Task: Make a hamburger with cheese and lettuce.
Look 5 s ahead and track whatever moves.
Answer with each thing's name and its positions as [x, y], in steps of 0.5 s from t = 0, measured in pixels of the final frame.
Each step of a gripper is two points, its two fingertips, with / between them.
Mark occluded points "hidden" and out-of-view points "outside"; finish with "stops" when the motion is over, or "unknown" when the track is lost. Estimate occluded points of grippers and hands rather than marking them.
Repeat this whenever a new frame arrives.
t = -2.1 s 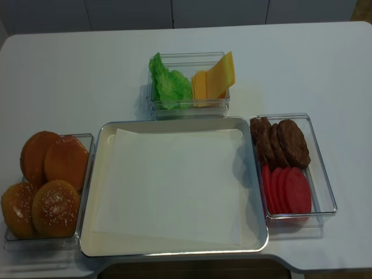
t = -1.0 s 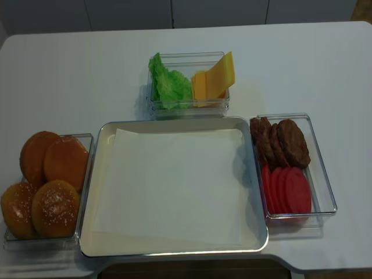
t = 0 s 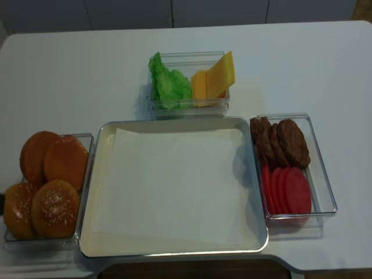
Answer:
black robot gripper: [2, 212]/[4, 198] outside outside outside [33, 152]/[13, 149] [38, 158]/[16, 157] [41, 160]/[21, 160] [42, 159]/[23, 159] [41, 161]/[25, 160] [39, 161]/[28, 159] [35, 159]/[26, 157]

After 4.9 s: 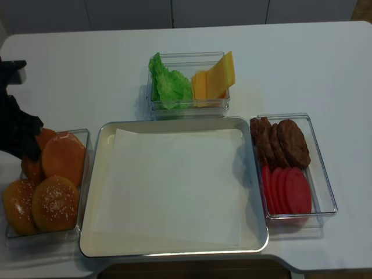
plain bottom bun: [40, 155] [37, 152] [37, 141] [34, 128] [31, 123] [30, 113] [60, 110] [110, 116] [142, 129] [166, 141] [170, 150]
clear plastic bun container: [49, 187] [48, 184] [49, 177] [51, 174] stops
plain bottom bun: [63, 160] [61, 157] [63, 151] [65, 146] [64, 150] [62, 157] stops
sesame top bun: [55, 205] [55, 201] [58, 193] [60, 185] stops
sesame top bun: [22, 207] [22, 205] [25, 197] [31, 189] [32, 188] [33, 186] stops
black robot gripper: [36, 160]/[27, 157] [33, 156]/[24, 153] [33, 144]/[24, 141] [29, 131]/[21, 129] [26, 128]/[20, 124] [25, 120]/[21, 115] [59, 118]/[55, 113] [105, 140]/[103, 131] [136, 157]/[135, 146] [161, 171]/[160, 159] [164, 178]/[163, 167]

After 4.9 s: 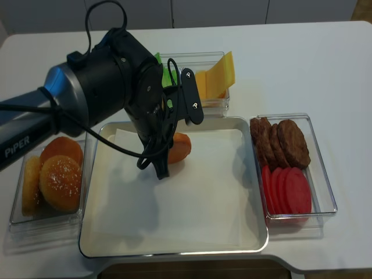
plain bottom bun: [170, 149] [171, 153] [173, 155] [176, 160] [176, 166] [177, 172] [178, 180] [179, 184] stops
black robot gripper: [164, 177]/[163, 166] [164, 181]/[164, 170] [168, 183]/[167, 172] [170, 187]/[169, 177] [171, 194]/[170, 183] [172, 199]/[172, 188] [173, 200]/[176, 191] [164, 179]/[175, 172] [159, 151]/[172, 142] [129, 141]/[145, 137] [58, 223]/[78, 220]

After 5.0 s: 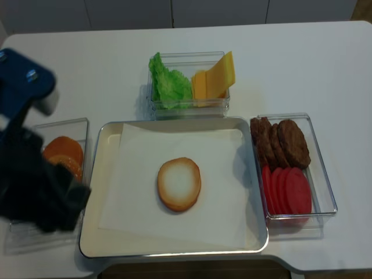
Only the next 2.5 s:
black robot gripper: [52, 231]/[72, 228] [41, 256]/[58, 239] outside outside outside outside

